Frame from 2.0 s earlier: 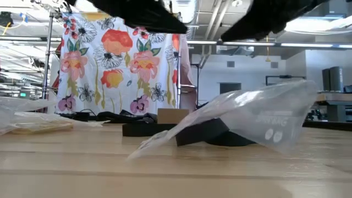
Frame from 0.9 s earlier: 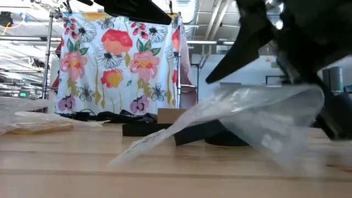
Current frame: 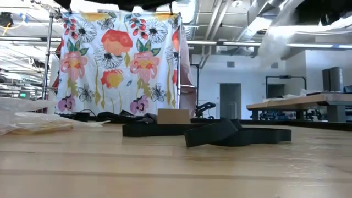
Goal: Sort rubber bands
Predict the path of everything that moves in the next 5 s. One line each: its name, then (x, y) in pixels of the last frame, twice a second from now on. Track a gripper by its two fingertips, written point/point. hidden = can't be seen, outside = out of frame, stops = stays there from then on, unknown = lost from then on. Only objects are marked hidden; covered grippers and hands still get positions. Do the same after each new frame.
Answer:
robot's right gripper: (274, 21)/(274, 21) outside outside outside outside outside outside outside outside outside outside

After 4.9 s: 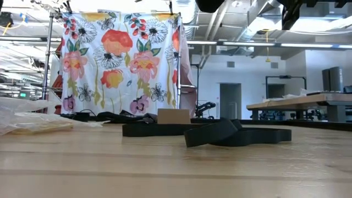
clear plastic zipper bag: hidden hidden (239, 2) (243, 3) (245, 5) (245, 6) (240, 7) (241, 14) (238, 14) (239, 15) (247, 15)
robot's left gripper: outside outside outside outside outside outside outside (193, 7)/(193, 7) (202, 12)/(202, 12) (212, 10)/(212, 10) (224, 5)/(224, 5)

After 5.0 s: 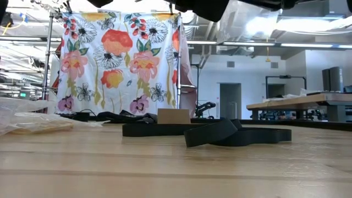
clear plastic zipper bag: (247, 15) (249, 12) (249, 12) (247, 15) (241, 18) (248, 19) (244, 23) (245, 22) (246, 21) (244, 21) (249, 22)
robot's left gripper: (224, 5)/(224, 5) (231, 1)/(231, 1) (232, 1)/(232, 1) (225, 5)/(225, 5) (230, 2)/(230, 2) (223, 11)/(231, 14) outside (233, 3)/outside (234, 3)/outside (233, 6)/(234, 6) (230, 16)/(230, 16)
robot's right gripper: outside outside outside outside (248, 6)/(248, 6) (251, 8)/(251, 8) (246, 9)/(246, 9) (241, 7)/(241, 7) (241, 9)/(241, 9) (243, 11)/(243, 11) (243, 12)/(244, 11)

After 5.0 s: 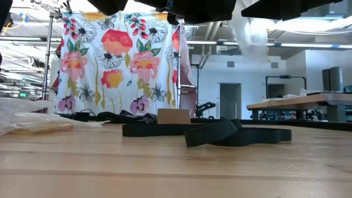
clear plastic zipper bag: (249, 22) (249, 37) (253, 41) (259, 44) (260, 44) (250, 47) (230, 63) (255, 62) (257, 70) (269, 84) (266, 92)
robot's left gripper: (230, 16)/(230, 16) (244, 20)/(244, 20) (238, 35)/(238, 35) (241, 34)/(241, 34) (239, 31)/(239, 31) (231, 22)/(231, 22) (231, 20)/(231, 20) (230, 22)/(230, 22) (228, 25)/(228, 25) (222, 39)/(225, 39) (197, 73)/(197, 76)
robot's right gripper: (243, 12)/(244, 11) (239, 16)/(245, 13) (244, 21)/(247, 13) (245, 22)/(247, 14) (247, 21)/(247, 21) (241, 23)/(241, 23) (236, 44)/(236, 44) (252, 38)/(252, 38) (257, 46)/(257, 46) (257, 51)/(257, 51) (244, 64)/(244, 64)

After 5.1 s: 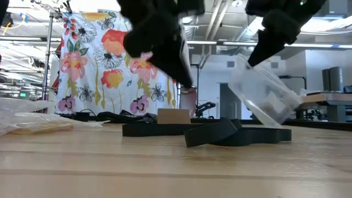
clear plastic zipper bag: (265, 92) (267, 92) (257, 91) (249, 92) (254, 93) (254, 93) (252, 92) (249, 91) (236, 86) (223, 73) (215, 70)
wide black rubber band: (168, 130) (168, 130) (168, 130) (168, 130) (168, 130) (168, 130) (168, 127) (170, 118) (177, 76) (201, 44) (217, 43)
robot's left gripper: (190, 83)/(190, 86) (168, 125)/(168, 127) (192, 112)/(192, 112) (198, 84)/(198, 84) (190, 108)/(190, 109) (170, 123)/(172, 126) (162, 133)/(161, 133) (177, 111)/(177, 111) (203, 44)/(203, 44) (226, 12)/(226, 12) (229, 3)/(229, 3)
robot's right gripper: (245, 66)/(245, 66) (246, 68)/(246, 68) (235, 65)/(235, 65) (229, 67)/(229, 67) (233, 70)/(233, 70) (231, 69)/(231, 69) (228, 67)/(228, 67) (228, 67)/(228, 67) (222, 59)/(222, 60) (211, 46)/(212, 47) (209, 43)/(209, 44)

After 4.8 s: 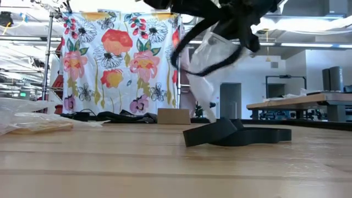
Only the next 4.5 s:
clear plastic zipper bag: (215, 69) (217, 73) (212, 74) (194, 58) (167, 23) (177, 44) (188, 63) (187, 67) (186, 69) (186, 70)
wide black rubber band: (208, 45) (237, 37) (228, 25) (190, 11) hidden hidden (139, 3) (136, 68) (150, 43) (163, 19)
robot's left gripper: (222, 17)/(222, 17) (236, 6)/(236, 6) outside outside outside outside outside (144, 40)/(144, 40) (149, 66)/(149, 66) (174, 11)/(174, 11)
robot's right gripper: (208, 41)/(208, 42) (210, 44)/(210, 45) (202, 42)/(202, 43) (188, 35)/(188, 37) outside (181, 29)/(181, 30) (188, 48)/(188, 49) (190, 51)/(190, 52) (193, 54)/(193, 55) (189, 53)/(189, 54)

